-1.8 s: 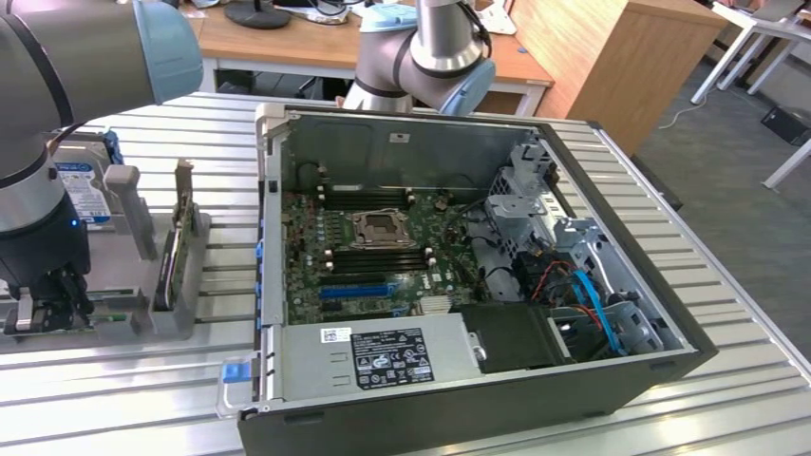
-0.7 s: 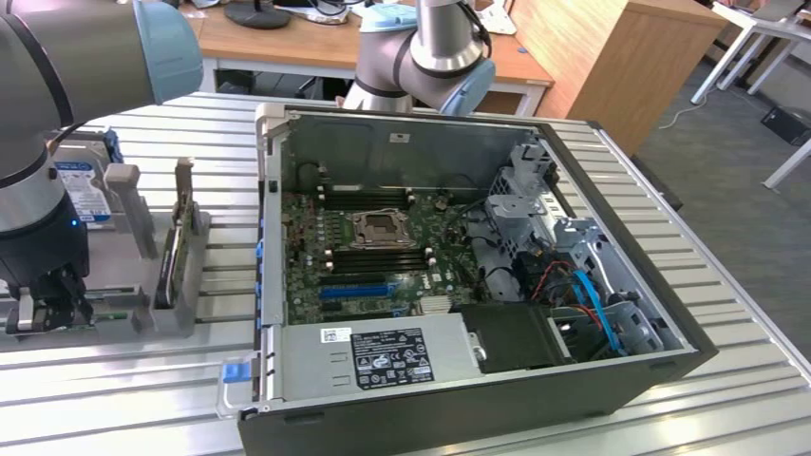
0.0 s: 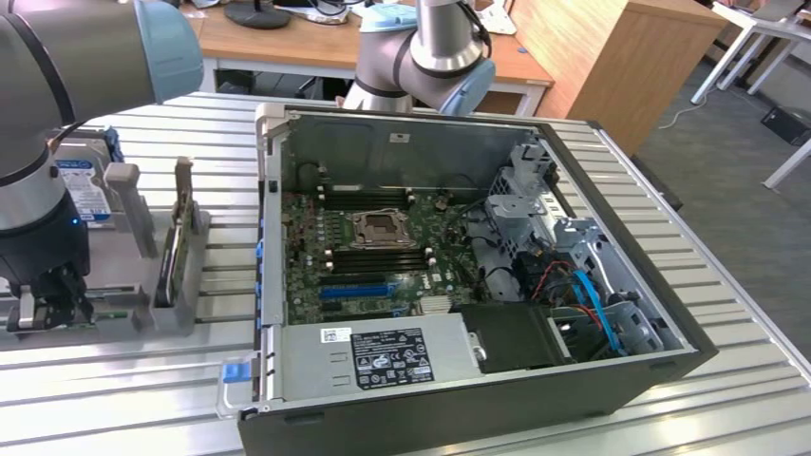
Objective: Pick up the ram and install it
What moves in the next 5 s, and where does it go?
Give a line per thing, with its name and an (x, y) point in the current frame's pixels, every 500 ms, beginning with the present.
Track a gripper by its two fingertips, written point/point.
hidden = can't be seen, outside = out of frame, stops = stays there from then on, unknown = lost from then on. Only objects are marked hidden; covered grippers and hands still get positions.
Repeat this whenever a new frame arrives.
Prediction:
green RAM stick: (62, 322) (62, 322) (62, 321) (61, 319) (59, 316) (56, 310) (53, 304) (49, 297) (45, 290) (41, 284) (37, 275)
black robot gripper: (71, 322)/(73, 317) (71, 322)/(73, 317) (70, 321)/(73, 316) (70, 319)/(72, 314) (69, 316)/(71, 311) (67, 310)/(69, 305) (63, 303)/(66, 298) (60, 296)/(62, 291) (56, 288)/(58, 283) (52, 281)/(54, 276) (48, 273)/(50, 268)

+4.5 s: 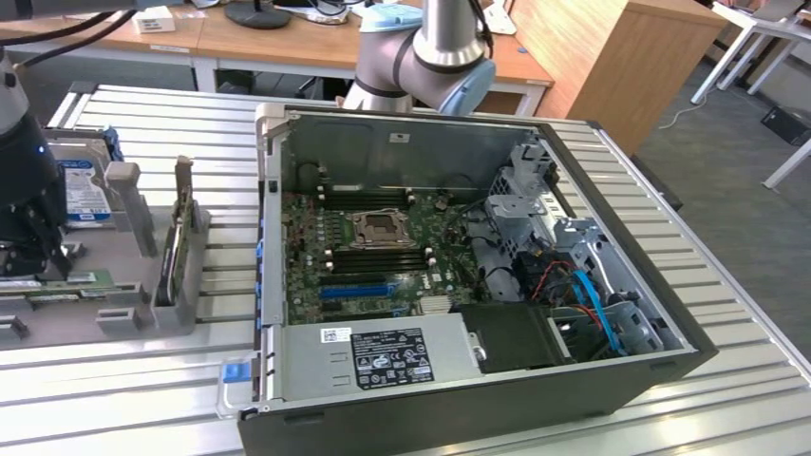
green RAM stick: (41, 284) (37, 275) (33, 267) (29, 257) (22, 244) (15, 232) (9, 218) (3, 205) (0, 188) (0, 172) (0, 160)
black robot gripper: (52, 281)/(54, 276) (48, 273)/(50, 268) (44, 265)/(46, 260) (39, 256)/(41, 251) (29, 243)/(33, 238) (22, 230)/(25, 225) (15, 216)/(19, 211) (9, 203)/(13, 198) (3, 189)/(6, 184) outside outside

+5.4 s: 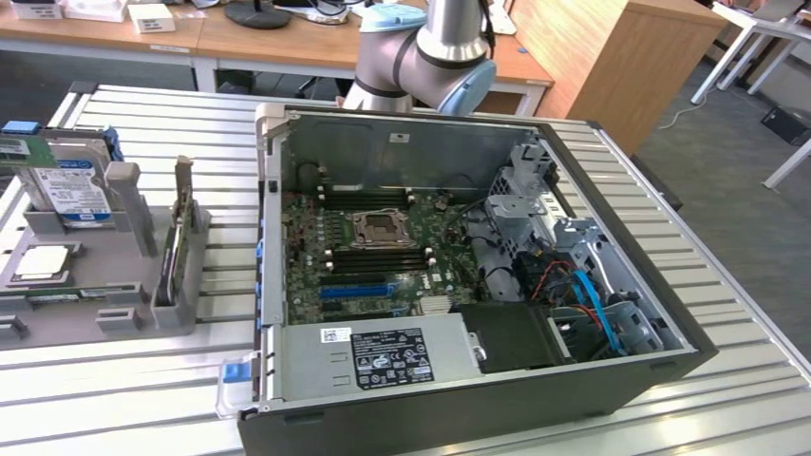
green RAM stick: (0, 151) (1, 151) (1, 151) (2, 151) (3, 151) (23, 151) (35, 151) (51, 151) (70, 151) (93, 150) (116, 150)
black robot gripper: outside outside outside outside (20, 147)/(24, 142) (48, 148)/(52, 143) (62, 148)/(66, 143) (80, 148)/(83, 143) (100, 148)/(103, 143) (125, 149)/(128, 144) (150, 149)/(153, 144)

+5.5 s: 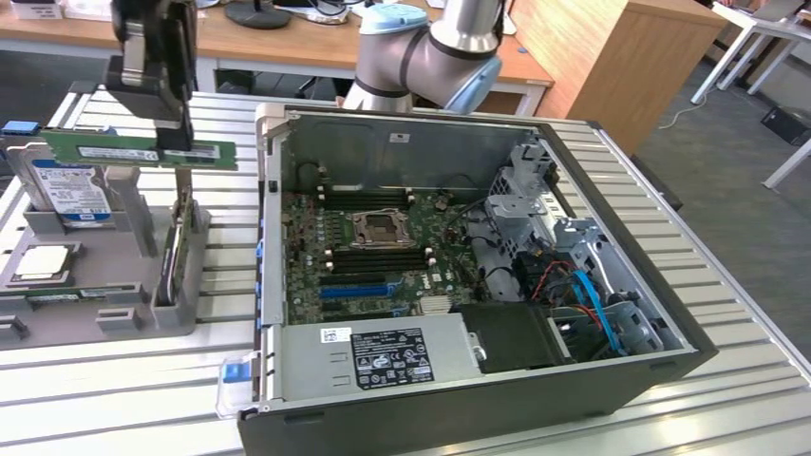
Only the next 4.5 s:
green RAM stick: (139, 149) (159, 150) (181, 151) (203, 152) (227, 153) (252, 154) (276, 155) (299, 156) (322, 156) (340, 157)
black robot gripper: (175, 149)/(177, 144) (193, 150)/(195, 145) (214, 151)/(216, 146) (234, 152)/(237, 147) (259, 152)/(261, 147) (283, 153)/(285, 148) (307, 153)/(309, 148) (330, 154)/(331, 149) (352, 155)/(354, 150) (370, 156)/(371, 151)

